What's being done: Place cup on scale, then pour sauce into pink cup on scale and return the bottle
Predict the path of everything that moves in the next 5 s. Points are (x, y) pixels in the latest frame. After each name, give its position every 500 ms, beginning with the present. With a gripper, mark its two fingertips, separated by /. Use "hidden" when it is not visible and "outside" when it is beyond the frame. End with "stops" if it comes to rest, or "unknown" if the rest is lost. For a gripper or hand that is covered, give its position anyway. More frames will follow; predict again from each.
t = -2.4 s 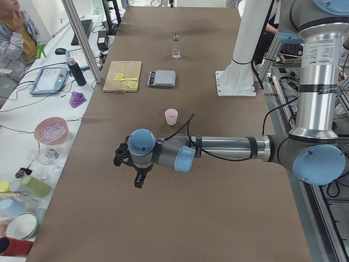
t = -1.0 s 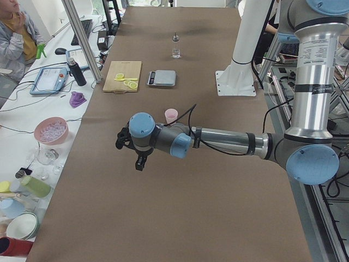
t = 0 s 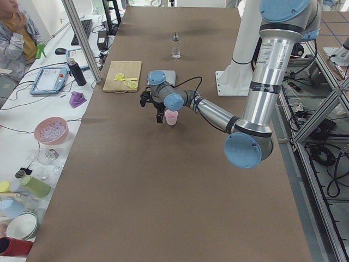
pink cup: (171, 117) (171, 117) (171, 112) (169, 97) (167, 82) (166, 70) stops
robot's left gripper: (161, 123)/(164, 111) (167, 124)/(170, 112) (171, 125)/(172, 118) (170, 115)/(170, 114) (167, 85)/(168, 84) (165, 73)/(165, 73) (165, 72)/(165, 72) (164, 75)/(164, 70) (161, 85)/(162, 75) (159, 88)/(159, 78) (157, 90)/(158, 80)
robot's right gripper: (173, 5)/(171, 1) (173, 5)/(171, 1) (173, 6)/(172, 2) (174, 5)/(172, 2) (176, 5)/(174, 1) (179, 7)/(175, 5) (179, 14)/(174, 12) (179, 17)/(175, 14) (181, 24)/(176, 21) (181, 26)/(175, 24) (176, 33)/(171, 31)

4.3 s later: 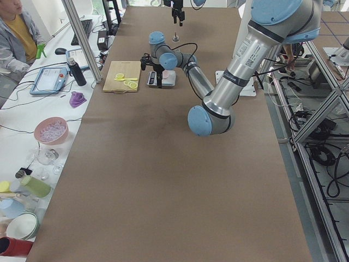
clear glass sauce bottle: (176, 47) (176, 47) (176, 47) (176, 47) (176, 47) (176, 47) (175, 46) (174, 45) (173, 44) (171, 43) (167, 42)
robot's left gripper: (160, 88)/(161, 77) (158, 89)/(158, 79) (157, 90)/(158, 79) (157, 89)/(158, 79) (157, 89)/(157, 79) (157, 90)/(157, 79) (157, 90)/(157, 79) (157, 89)/(157, 79) (157, 89)/(158, 79) (156, 89)/(156, 79) (153, 92)/(154, 82)
robot's right gripper: (181, 25)/(176, 23) (179, 29)/(173, 27) (174, 34)/(168, 33) (176, 34)/(169, 33) (180, 40)/(172, 38) (182, 47)/(174, 45) (178, 50)/(171, 47) (177, 51)/(170, 48) (175, 51)/(170, 48) (168, 51)/(164, 48) (164, 52)/(160, 47)

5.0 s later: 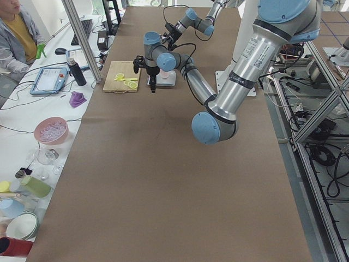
clear glass sauce bottle: (167, 42) (168, 45) (169, 48) (169, 49) (167, 50) (166, 51) (166, 51) (165, 51) stops
robot's left gripper: (154, 92)/(154, 82) (153, 94)/(153, 84) (152, 100)/(153, 89) (152, 103)/(154, 92) (152, 104)/(154, 93) (152, 104)/(154, 93) (152, 105)/(154, 94) stops
robot's right gripper: (164, 52)/(160, 47) (168, 54)/(163, 48) (171, 54)/(166, 48) (171, 52)/(166, 46) (170, 52)/(164, 46) (169, 54)/(163, 48) (170, 52)/(164, 46) (168, 52)/(162, 46) (167, 52)/(161, 47) (166, 50)/(159, 46) (164, 51)/(157, 47)

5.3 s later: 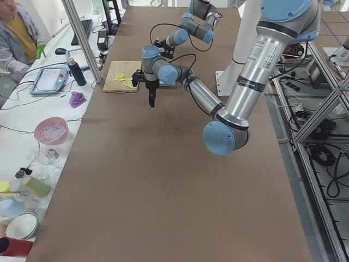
clear glass sauce bottle: (162, 52) (163, 52) (164, 51) (164, 46) (164, 36) (165, 26) (165, 22) (165, 22) (165, 23) (166, 25) (166, 26)
robot's right gripper: (163, 49)/(155, 46) (162, 48)/(155, 45) (165, 51)/(158, 46) (166, 51)/(160, 44) (166, 41)/(161, 35) (166, 32)/(161, 28) (166, 28)/(161, 24) (167, 25)/(163, 23) (165, 26)/(161, 24) (166, 28)/(161, 26) (167, 30)/(163, 28)

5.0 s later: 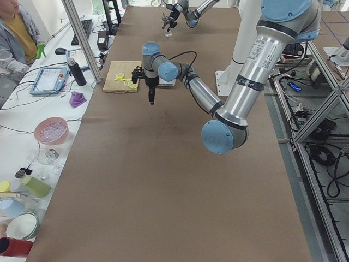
robot's left gripper: (152, 104)/(154, 94) (152, 104)/(154, 94) (152, 104)/(154, 93) (152, 104)/(154, 93) (152, 104)/(154, 93) (152, 104)/(154, 93) (151, 106)/(153, 95) (144, 115)/(147, 103) (135, 135)/(142, 123) (143, 152)/(148, 138) (143, 170)/(150, 154)
robot's right gripper: (167, 30)/(163, 28) (168, 32)/(164, 29) (169, 32)/(164, 29) (172, 31)/(166, 28) (178, 27)/(172, 24) (178, 13)/(173, 12) (169, 9)/(168, 8) (160, 11)/(160, 7) (161, 7)/(160, 2) (167, 1)/outside (170, 0)/outside

